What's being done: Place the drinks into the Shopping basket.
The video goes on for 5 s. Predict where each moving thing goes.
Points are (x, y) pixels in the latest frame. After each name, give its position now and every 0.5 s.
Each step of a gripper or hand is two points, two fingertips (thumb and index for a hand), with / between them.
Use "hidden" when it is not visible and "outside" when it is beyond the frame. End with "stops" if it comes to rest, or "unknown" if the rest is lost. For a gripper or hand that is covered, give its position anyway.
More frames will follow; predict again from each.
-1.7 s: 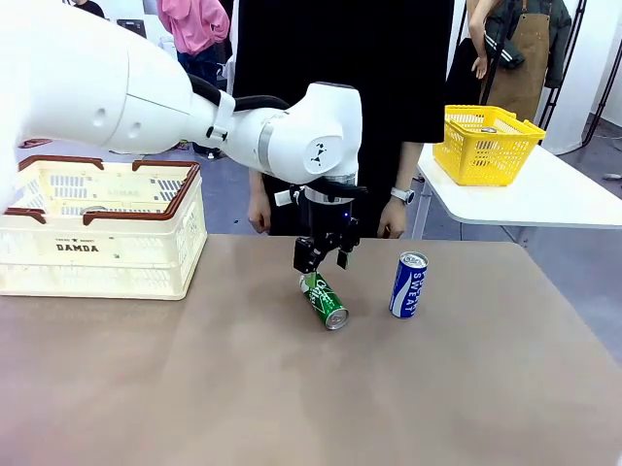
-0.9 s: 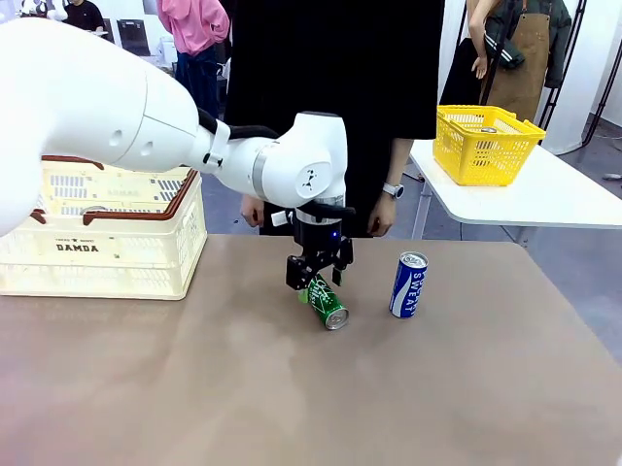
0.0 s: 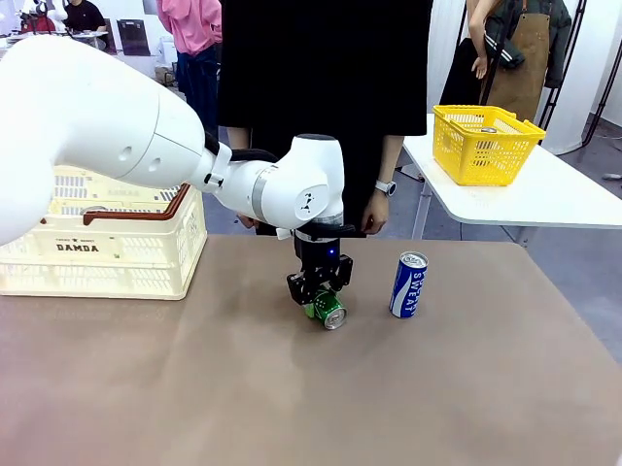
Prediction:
green soda can: (323, 301) (317, 275) (287, 256) (245, 253) (226, 240) (179, 194) (111, 171) (129, 185) (130, 185) (139, 192) (144, 214)
robot's left gripper: (334, 304)/(312, 314) (333, 302)/(312, 311) (322, 243)/(291, 247) (256, 279)/(224, 264) (263, 276)/(231, 264) (202, 195)/(174, 189) (130, 179)/(102, 180) (147, 190)/(122, 193) (149, 193)/(124, 196) (152, 196)/(128, 197) (160, 225)/(137, 226)

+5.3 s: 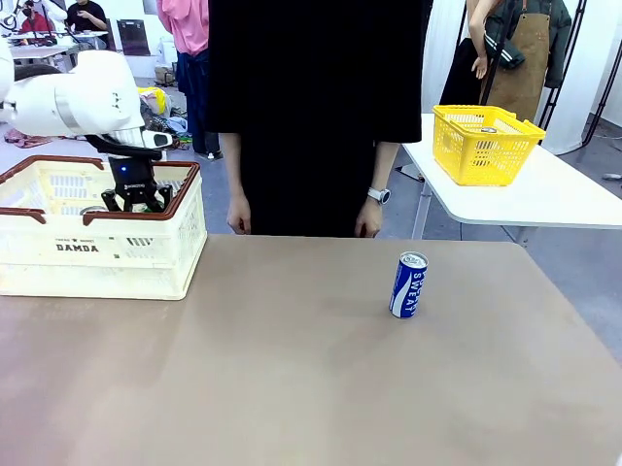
green soda can: (144, 227) (142, 230) (141, 242) (139, 253) (141, 259) (144, 264) (146, 269) stops
robot's left gripper: (160, 233)/(136, 235) (160, 234)/(136, 236) (155, 248)/(130, 250) (155, 255)/(131, 257) (159, 256)/(132, 258) (163, 240)/(124, 242) (142, 166)/(100, 171) (92, 99)/(58, 135) (13, 184)/outside (1, 211)/outside (1, 210)/outside

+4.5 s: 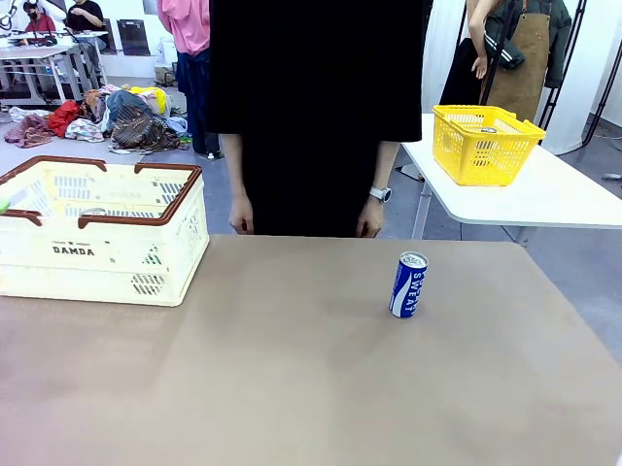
hand on the left: (251, 232)/(244, 234) (251, 232)/(244, 234) (251, 232)/(244, 234) (251, 232)/(244, 234) (252, 232)/(245, 235) (262, 234)/(254, 238) (293, 234)/(286, 241) (305, 234)/(298, 242) (313, 229)/(307, 238) (355, 187)/(349, 198) (341, 179)/(340, 203)
hand on the right: (358, 235)/(365, 238) (359, 234)/(366, 237) (360, 234)/(366, 237) (360, 235)/(367, 238) (360, 235)/(368, 238) (367, 230)/(373, 233) (400, 172)/(409, 174) (444, 145)/(454, 146) (479, 120)/(489, 122) (473, 59)/(485, 68) (419, 135)/(427, 146)
robot's right gripper: outside outside outside outside outside outside (472, 305)/(438, 296) (465, 299)/(429, 298) (467, 273)/(423, 273) (446, 257)/(402, 256) (436, 269)/(394, 268)

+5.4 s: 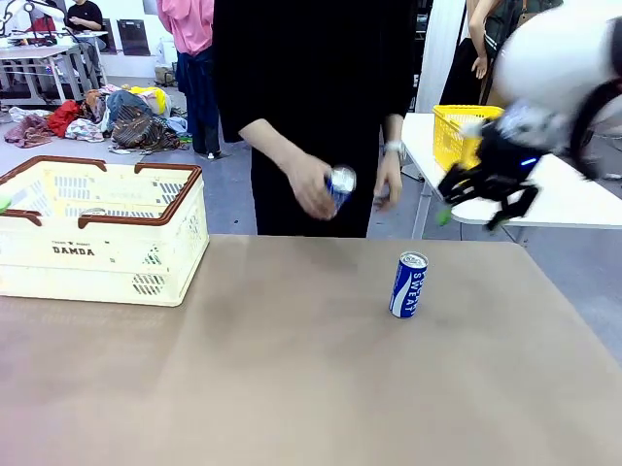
blue Pocari Sweat can: (335, 192) (337, 266) (335, 310) (329, 310) stops
hand on the left: (330, 172)/(333, 208) (338, 248)/(330, 281) (341, 293)/(323, 323) (335, 282)/(309, 312) (305, 242)/(282, 256) (263, 217)/(255, 219) (260, 224)/(253, 226) (263, 226)/(256, 228) (261, 225)/(255, 227) (256, 224)/(249, 226) (251, 223)/(245, 225)
hand on the right: (376, 195)/(381, 209) (373, 207)/(377, 214) (372, 216)/(375, 219) (372, 220)/(375, 224) (370, 225)/(374, 229) (367, 230)/(372, 235) (369, 233)/(376, 236) (373, 234)/(381, 237) (374, 233)/(381, 237) (368, 231)/(374, 235) (361, 231)/(367, 234)
robot's right gripper: (481, 237)/(436, 227) outside/(593, 236) outside (618, 300)/(577, 263) (497, 280)/(456, 263) (511, 269)/(468, 257) (452, 263)/(411, 259) (434, 263)/(392, 263) (430, 272)/(388, 273) (422, 279)/(395, 281) (421, 279)/(396, 280)

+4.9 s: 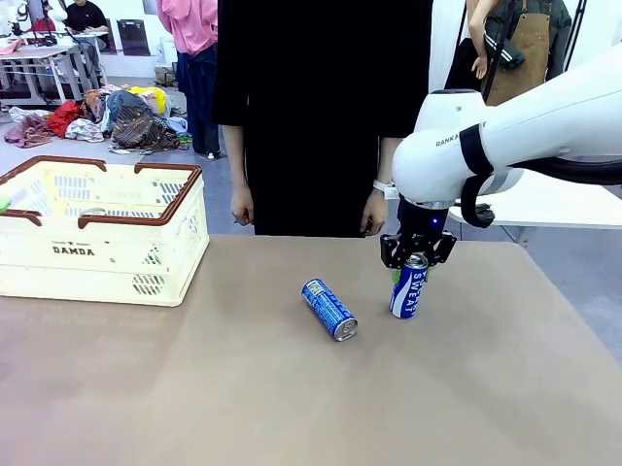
blue Pocari Sweat can: (409, 285) (414, 268) (419, 251) (369, 237) (271, 239) (246, 262) (236, 274) (229, 283) stops
robot's right gripper: (421, 280)/(396, 282) (439, 235)/(411, 236) (438, 241)/(410, 242) (387, 215)/(358, 217) (278, 233)/(250, 235) (254, 258)/(227, 260) (243, 276)/(216, 277) (245, 276)/(211, 278) (274, 227)/(227, 230) (352, 156)/(301, 142) (488, 182)/(448, 129)

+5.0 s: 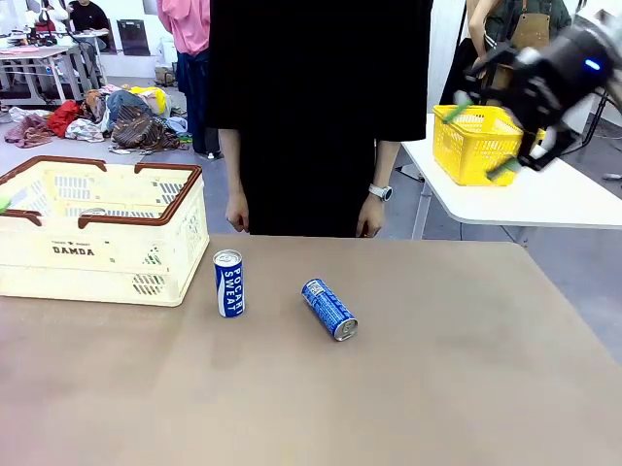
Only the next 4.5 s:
robot's left gripper: (1, 210)/outside (1, 210)/outside (1, 210)/outside (4, 210)/outside (172, 184)/(127, 215) (226, 221)/(177, 224) (251, 234)/(206, 235) (246, 260)/(201, 260) (251, 275)/(207, 276) (250, 277)/(206, 277)
robot's right gripper: (488, 182)/(448, 129) (562, 267)/(547, 200) (572, 279)/(561, 213) (580, 274)/(570, 207) stops

